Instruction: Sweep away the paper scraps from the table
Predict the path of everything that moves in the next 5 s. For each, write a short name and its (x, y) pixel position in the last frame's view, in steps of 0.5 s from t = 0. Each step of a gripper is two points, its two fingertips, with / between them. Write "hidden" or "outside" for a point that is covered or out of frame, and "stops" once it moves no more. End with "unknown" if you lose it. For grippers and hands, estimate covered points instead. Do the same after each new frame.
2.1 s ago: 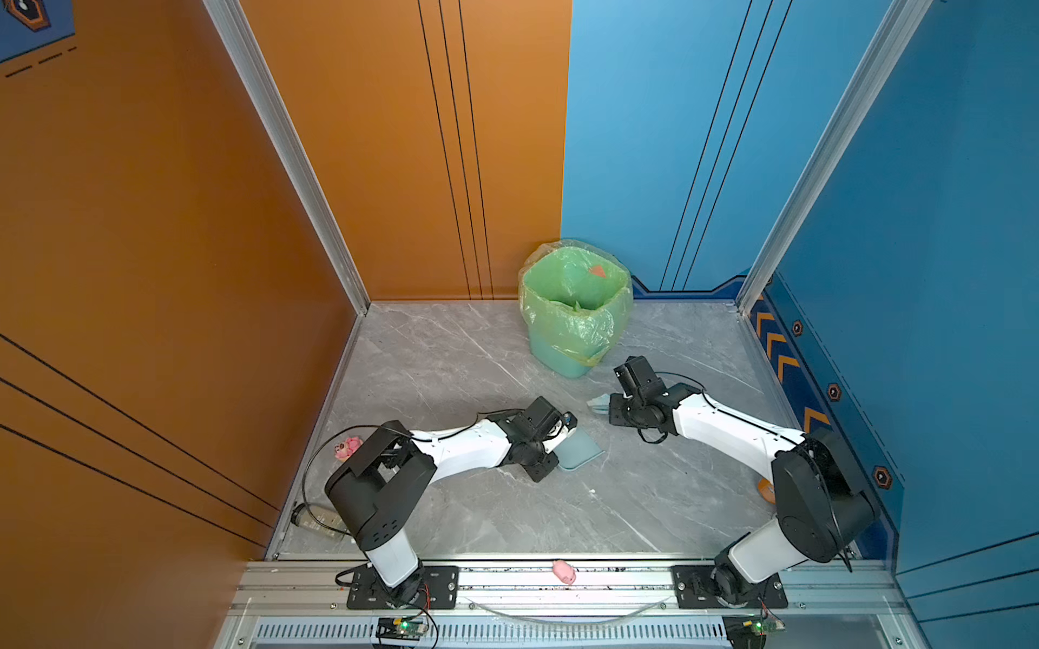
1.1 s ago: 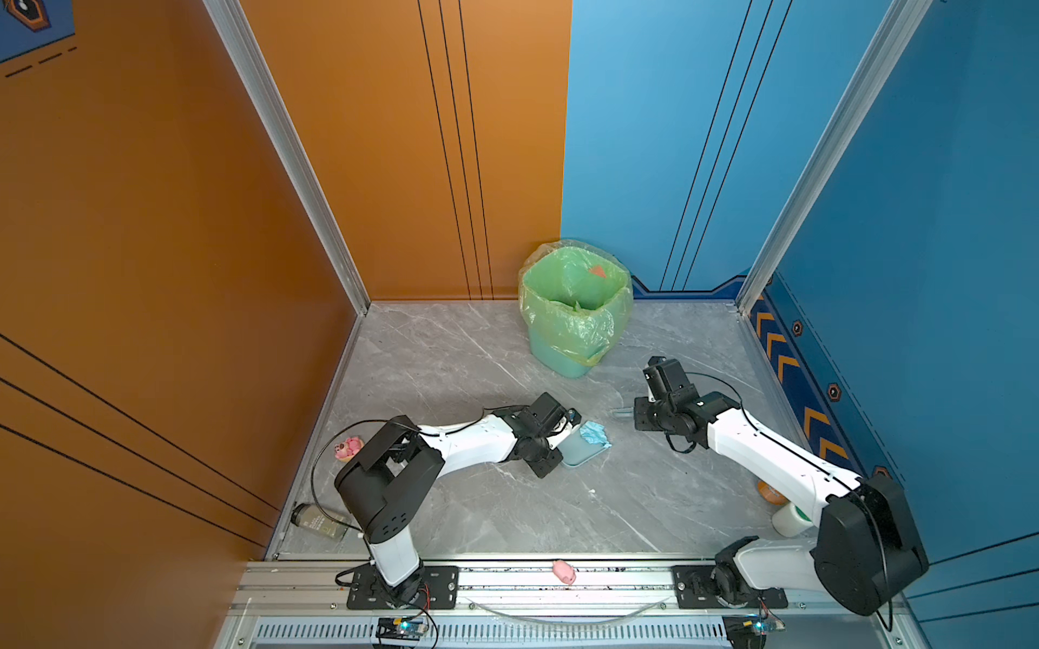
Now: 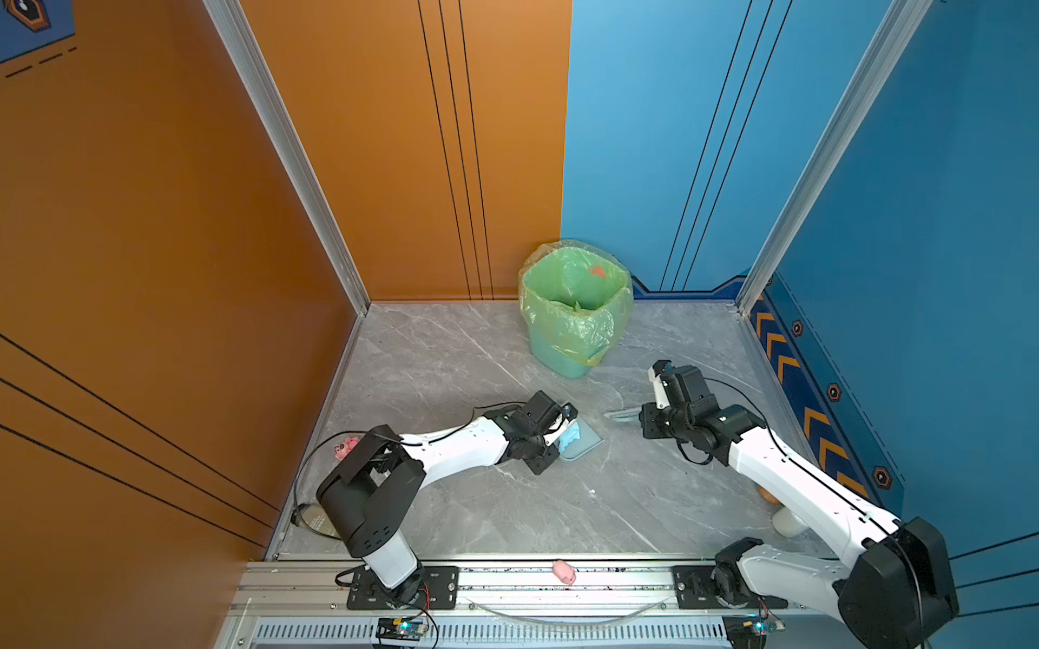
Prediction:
grey-green dustpan: (573, 440) (573, 394) (562, 339) (562, 294) (562, 265) (559, 246) (554, 246) (557, 248) (555, 238) (546, 218) (502, 251)
small hand brush: (628, 415) (646, 410) (646, 414) (646, 415) (650, 417) (653, 418) (654, 417) (654, 417) (655, 417) (656, 418) (641, 421)
light blue paper scrap: (568, 435) (568, 398) (558, 347) (563, 307) (565, 283) (567, 268) hidden hidden hidden hidden hidden
robot's left gripper: (543, 448)/(549, 455) (540, 413)/(546, 420) (527, 364)/(534, 371) (530, 318)/(538, 325) (529, 277)/(535, 284) (531, 260)/(536, 267) (526, 257)/(528, 266) (531, 248)/(530, 256) (534, 243)/(532, 251) (524, 234)/(525, 242) (466, 263)/(473, 270)
robot's right gripper: (640, 417)/(647, 417) (658, 411)/(666, 413) (658, 416)/(666, 418) (658, 418)/(666, 420) (660, 421)/(668, 423) (666, 422)/(674, 424) (668, 421)/(675, 423) (668, 421)/(675, 423) (668, 421)/(675, 423) (668, 421)/(676, 422) (657, 421)/(664, 422)

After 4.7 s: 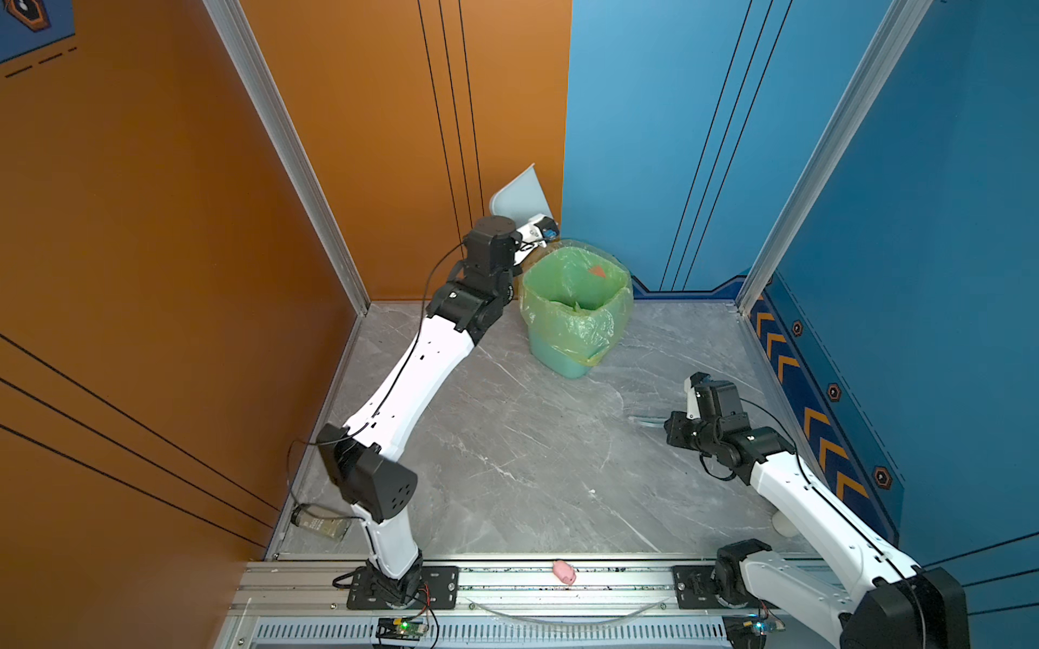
grey-green dustpan: (521, 203) (485, 294) (497, 380) (529, 398) (546, 406) (552, 410) stops
small hand brush: (654, 422) (630, 420) (617, 427) (609, 437) (603, 444) (599, 445) (596, 445) (596, 444) (594, 431) (594, 412) (592, 409)
robot's left gripper: (492, 226)/(497, 234) (461, 317)/(468, 322) (475, 402)/(482, 407) (508, 420)/(514, 426) (524, 424)/(530, 430) (533, 431)/(539, 436) (534, 433)/(539, 438) (528, 428)/(543, 441) (523, 425)/(543, 443) (515, 406)/(547, 433) (503, 407)/(536, 430)
robot's right gripper: (666, 425)/(674, 426) (648, 422)/(655, 423) (634, 427)/(640, 428) (628, 434)/(634, 436) (621, 439)/(626, 440) (609, 452)/(614, 453) (605, 444)/(610, 445) (611, 438)/(616, 439) (610, 431)/(615, 432) (618, 408)/(624, 408) (607, 411)/(614, 409)

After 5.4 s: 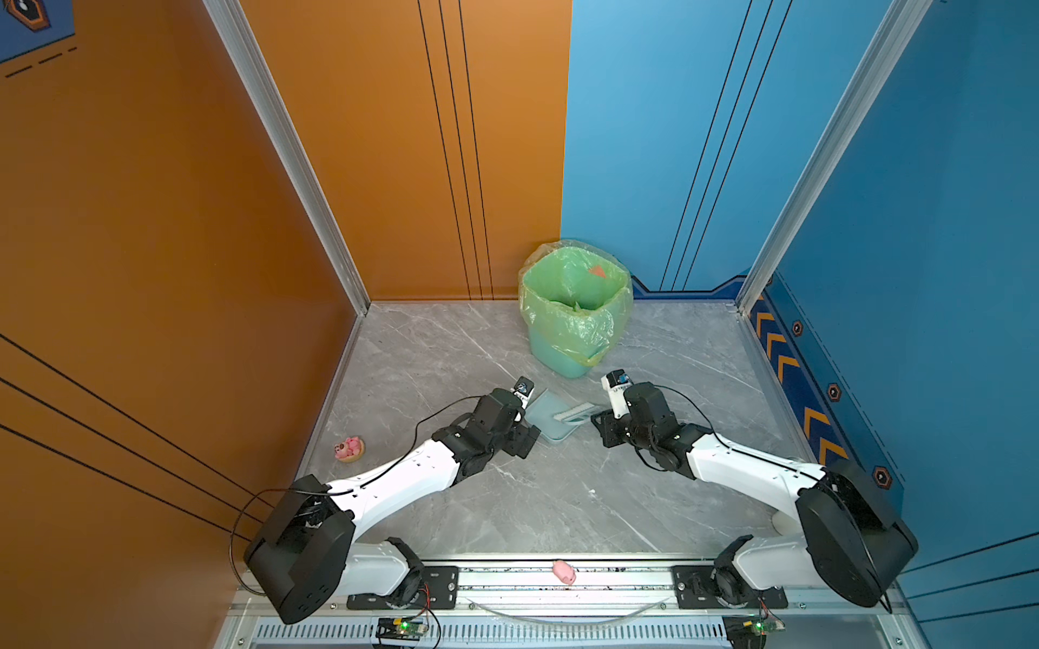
small hand brush: (583, 414) (579, 417) (576, 421) (577, 427) (577, 432) (574, 434) (576, 432) (583, 429) stops
robot's left gripper: (498, 406)/(532, 428) (493, 407)/(528, 427) (488, 407)/(524, 426) (480, 404)/(516, 422) (471, 402)/(508, 418) (470, 402)/(508, 418) (470, 402)/(508, 418) (470, 402)/(507, 418) (458, 401)/(497, 415) (427, 393)/(467, 401) (416, 390)/(455, 395)
robot's right gripper: (593, 418)/(599, 417) (587, 425)/(599, 421) (583, 428)/(602, 423) (584, 436)/(608, 428) (586, 439)/(613, 429) (582, 442)/(609, 431) (576, 437)/(605, 426) (568, 430)/(597, 421) (582, 414)/(611, 405) (627, 381)/(659, 378) (662, 377)/(697, 377)

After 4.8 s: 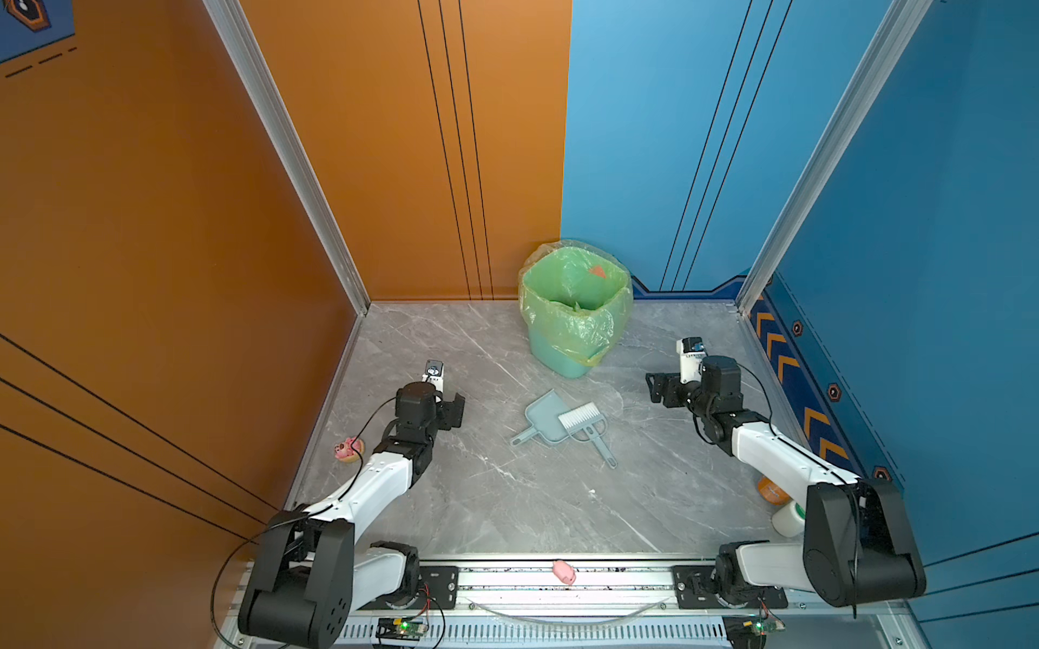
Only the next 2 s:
robot's right gripper: (647, 376)/(680, 374) (669, 386)/(704, 386) (669, 384)/(704, 384) (671, 387)/(711, 390) (672, 387)/(711, 390)

